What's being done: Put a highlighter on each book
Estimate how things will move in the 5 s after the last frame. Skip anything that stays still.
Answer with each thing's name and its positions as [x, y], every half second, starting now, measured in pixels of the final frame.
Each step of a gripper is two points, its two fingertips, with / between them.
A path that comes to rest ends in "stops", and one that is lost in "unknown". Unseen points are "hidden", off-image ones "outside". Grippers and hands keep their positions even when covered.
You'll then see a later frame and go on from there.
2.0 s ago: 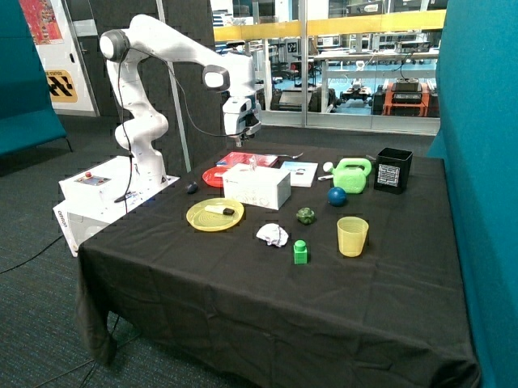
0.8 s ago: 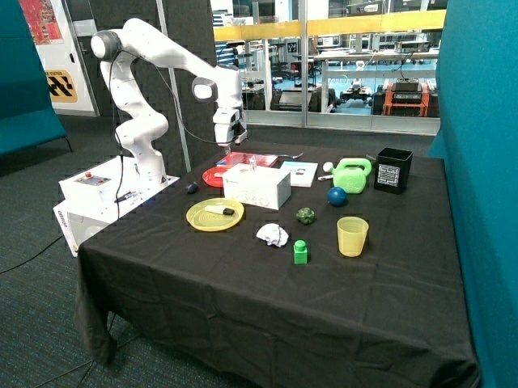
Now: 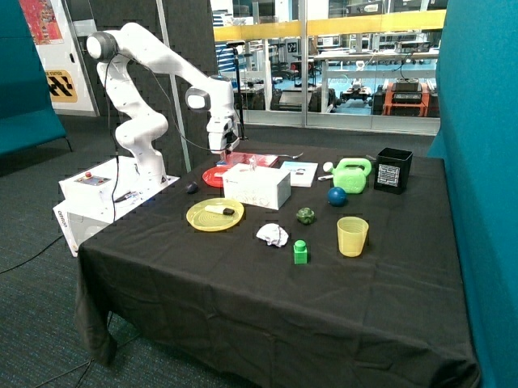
gripper: [225, 159]/[229, 155] [225, 162]/[227, 160] [224, 168]/[227, 164] [224, 172]/[228, 168] [224, 175]/[227, 171] [224, 177]/[227, 173] [224, 179]/[227, 175] [225, 179]/[228, 175] [226, 179]/[228, 176] [227, 178]/[229, 176] [230, 172]/[231, 170]

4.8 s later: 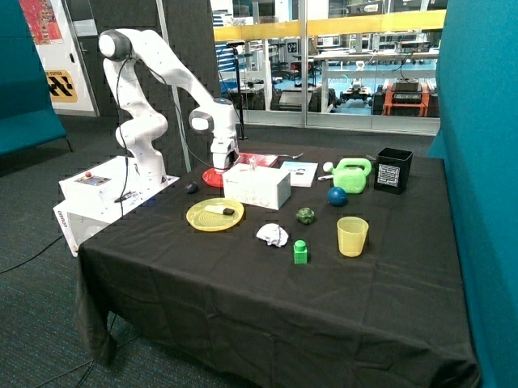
pink highlighter: [226, 172] [231, 166] [246, 162] [261, 159] [273, 159] [282, 164] [290, 169] [294, 171] stops
gripper: [228, 175]/[230, 173] [234, 167]/[236, 165] [249, 162]/[250, 159] [263, 160]/[264, 158] [278, 161]/[279, 159] [287, 166]/[288, 163] [291, 172]/[292, 169] [290, 174]/[291, 171] [289, 174]/[290, 170] [287, 165]/[287, 162] [279, 159]/[280, 154]

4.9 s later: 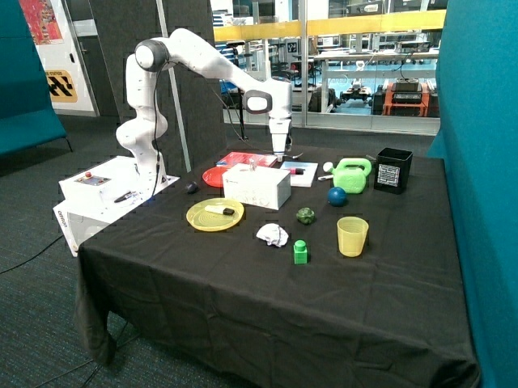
gripper: [281, 160]/[282, 155] [273, 154]/[274, 147] [261, 150]/[263, 144] [245, 151]/[248, 146] [228, 158]/[232, 152] [215, 169]/[220, 163] [208, 180]/[215, 174] [205, 192]/[212, 186] [205, 202]/[212, 195] [207, 207]/[214, 201] [209, 210]/[216, 204]

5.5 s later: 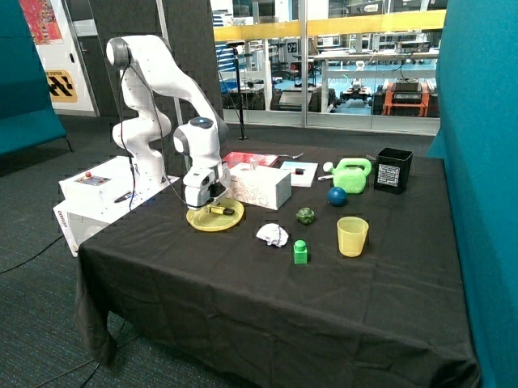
yellow highlighter: [219, 210] [220, 210] [221, 210] [221, 210] [222, 210] [223, 202] [225, 195] [231, 180] [240, 163] [242, 155] [243, 150]
gripper: [209, 212]/[216, 206] [208, 213]/[216, 208] [209, 213]/[217, 208] [211, 213]/[217, 208] [212, 212]/[216, 209] [212, 207]/[216, 204] [214, 197]/[218, 194] [219, 182]/[223, 179] [228, 166]/[230, 164] [233, 158]/[234, 155] [233, 154]/[234, 152]

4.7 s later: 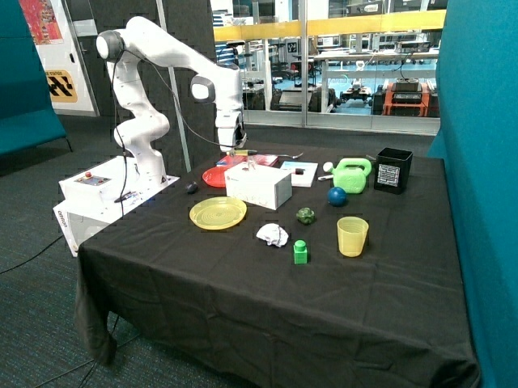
yellow highlighter: [243, 152] [244, 149] [243, 147] [242, 145] [244, 144] [251, 146] [255, 150] [257, 155] [259, 159] stops
gripper: [233, 156]/[234, 154] [234, 153]/[234, 151] [235, 151]/[235, 149] [235, 149]/[234, 147] [238, 148]/[237, 146] [247, 150]/[245, 148] [251, 154]/[249, 152] [253, 160]/[251, 158] [254, 163]/[252, 161] stops

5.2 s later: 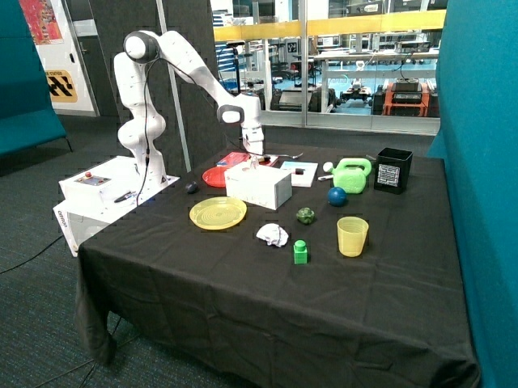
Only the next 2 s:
gripper: [255, 164]/[253, 161] [255, 163]/[251, 158] [254, 156]/[250, 151] [252, 150]/[249, 144] [246, 150]/[245, 145]

